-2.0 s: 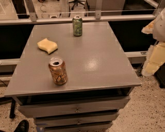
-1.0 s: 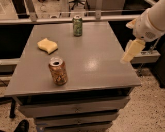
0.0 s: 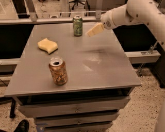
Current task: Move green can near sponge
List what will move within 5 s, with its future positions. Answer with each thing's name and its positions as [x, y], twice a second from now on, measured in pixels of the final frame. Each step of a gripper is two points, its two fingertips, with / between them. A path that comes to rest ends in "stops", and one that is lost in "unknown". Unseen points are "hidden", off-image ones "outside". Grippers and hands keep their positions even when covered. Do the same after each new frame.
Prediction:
green can: [78, 26] [78, 26] [78, 26] [78, 26] [78, 26] [78, 25] [79, 24] [67, 22] [55, 22] [53, 28] [55, 33]
robot gripper: [87, 35]/[101, 17] [87, 35]/[101, 17] [82, 32]/[95, 16] [73, 27]/[87, 15] [70, 26]/[84, 15] [71, 25]/[81, 16] [73, 22]/[78, 17] [61, 19]/[67, 14] [49, 20]/[55, 13] [46, 26]/[52, 19] [49, 31]/[55, 24]

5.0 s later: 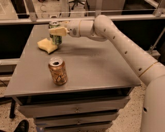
green can: [55, 33] [57, 34] [60, 33] [66, 30] [66, 29] [65, 31] [67, 33] [66, 34] [65, 34] [66, 35] [65, 37]
yellow sponge: [47, 46] [47, 45] [48, 42] [53, 38] stops
robot gripper: [49, 31]/[55, 24] [52, 32]/[57, 25] [56, 32]/[61, 26] [61, 28]/[67, 22] [61, 27]/[67, 21] [60, 29]/[66, 22] [62, 32]/[67, 25] [61, 33]/[67, 26] [61, 33]/[66, 26] [60, 34]/[68, 24] [60, 38]/[73, 22]

